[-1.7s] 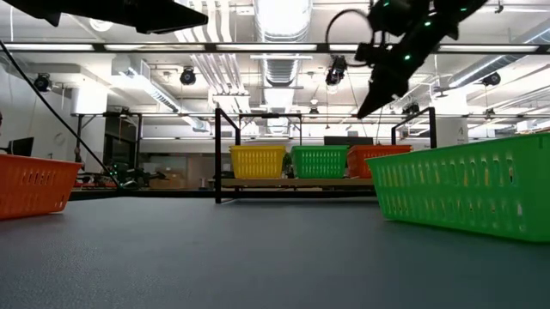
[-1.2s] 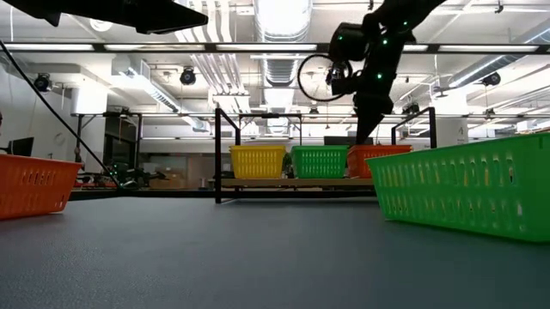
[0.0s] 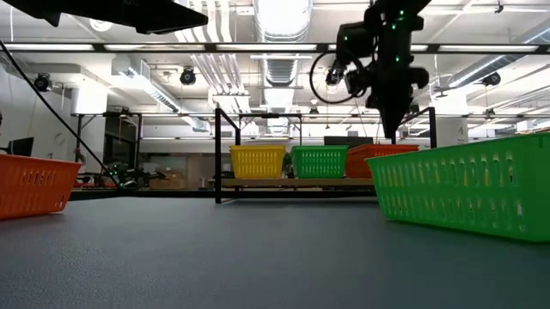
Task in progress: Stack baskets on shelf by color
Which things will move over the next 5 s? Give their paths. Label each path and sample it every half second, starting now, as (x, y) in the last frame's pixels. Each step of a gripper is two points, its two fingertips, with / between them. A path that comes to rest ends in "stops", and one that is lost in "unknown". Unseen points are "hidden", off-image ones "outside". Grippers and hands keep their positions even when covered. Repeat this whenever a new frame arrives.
yellow plastic basket: hidden hidden hidden hidden hidden hidden hidden (376, 153) (337, 114) (297, 74) (272, 70)
robot's right gripper: (387, 141)/(387, 141) (367, 147)/(367, 147) (358, 133)/(358, 133) (360, 118)/(360, 118) (389, 142)/(397, 145) (386, 175)/(400, 175) (395, 197)/(400, 196) (372, 140)/(372, 140) (320, 65)/(320, 65) (305, 78)/(305, 78) (277, 71)/(277, 71)

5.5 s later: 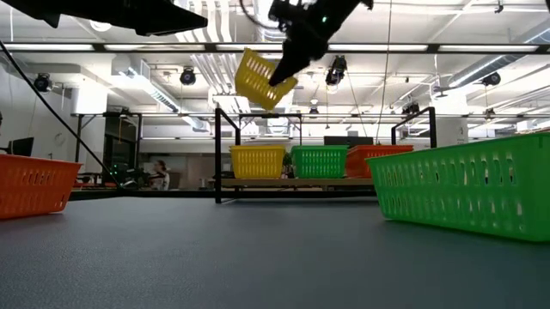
yellow plastic basket: (264, 80) (264, 115) (260, 126) (261, 127) (262, 131) (264, 142) (265, 153) (265, 158) stops
robot's left gripper: (207, 22)/(204, 22) (207, 22)/(204, 22) (207, 22)/(204, 22) (207, 22)/(204, 21) (207, 22)/(204, 21) (207, 22)/(204, 22) (207, 22)/(204, 21) (212, 9)/(210, 6) (273, 69)/(273, 69) (285, 134)/(285, 134) (283, 148)/(283, 148)
robot's right gripper: (271, 86)/(271, 86) (267, 121)/(267, 121) (266, 130)/(266, 130) (265, 129)/(265, 129) (268, 131)/(269, 130) (271, 133)/(274, 131) (274, 107)/(276, 106) (322, 51)/(322, 52) (371, 35)/(371, 35) (376, 51)/(376, 51) (376, 51)/(376, 51)

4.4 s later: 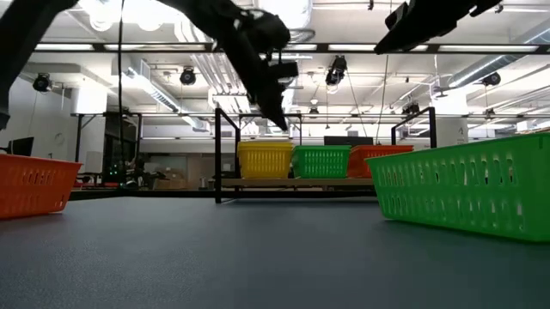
robot's left gripper: (285, 127)/(285, 127) (283, 148)/(283, 148) (276, 152)/(276, 152) (276, 136)/(276, 136) (275, 63)/(275, 63) (247, 11)/(247, 11) (242, 19)/(242, 19) (251, 2)/(251, 2) outside stops
robot's right gripper: (375, 50)/(375, 50) (376, 51)/(376, 51) (376, 51)/(376, 51) (376, 52)/(376, 52) (378, 59)/(378, 59) (373, 59)/(373, 59) (376, 59)/(374, 60) (474, 78)/(450, 90) outside/(544, 76) outside outside

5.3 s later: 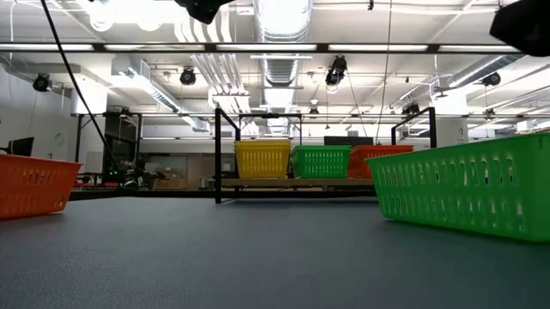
green plastic basket: (471, 187) (461, 165) (451, 142) (385, 103) (320, 90) (318, 123) (319, 140) (319, 144) (320, 154) stops
robot's right gripper: outside outside outside (398, 81)/(398, 81) (316, 82)/(316, 82) (319, 121)/(319, 121) (321, 139)/(321, 139) (321, 143)/(321, 143) (321, 143)/(320, 143) (315, 128)/(314, 128) (295, 128)/(295, 128)

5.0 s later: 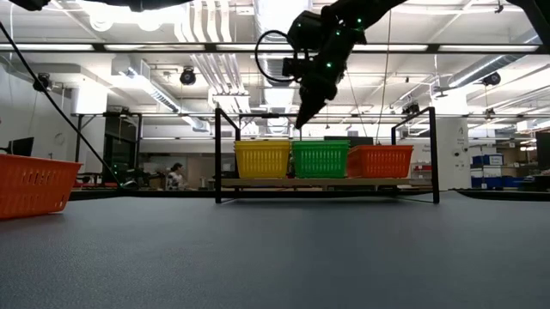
robot's left gripper: outside (238, 5)/(238, 5) (285, 108)/(285, 108) (284, 138)/(284, 138) (277, 145)/(277, 145) (269, 147)/(269, 147) (281, 94)/(281, 94) (218, 64)/(218, 64) (32, 119)/(32, 119) (22, 143)/(32, 143) (19, 177)/(31, 180)
robot's right gripper: (295, 128)/(295, 128) (299, 92)/(299, 92) (340, 86)/(340, 86) (350, 86)/(350, 86) (351, 90)/(351, 90) (351, 90)/(351, 90) (354, 93)/(354, 93) (362, 107)/(362, 107) (357, 98)/(357, 98) (359, 101)/(359, 101) (366, 105)/(366, 105)

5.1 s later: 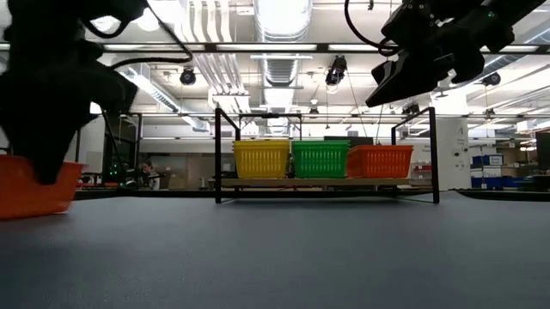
orange plastic basket: (36, 186) (122, 187) (208, 187) (277, 187) (277, 187) (277, 187) (276, 187) (290, 146) (320, 64) (351, 98) (372, 131)
robot's left gripper: (28, 180)/(36, 182) (242, 165)/(242, 164) (276, 176)/(276, 176) (274, 95)/(266, 93) (255, 30)/(249, 30) (234, 17)/(228, 16) (235, 20)/(229, 19) (235, 18)/(229, 18) (236, 13)/(231, 12) stops
robot's right gripper: (366, 103)/(366, 103) (368, 102)/(368, 102) (385, 95)/(385, 95) (357, 78)/(357, 78) (305, 80)/(303, 87) (266, 139)/(269, 142) (266, 179)/(267, 176) (281, 146)/(281, 146) (330, 45)/(330, 45) (359, 85)/(359, 85) (376, 119)/(376, 119)

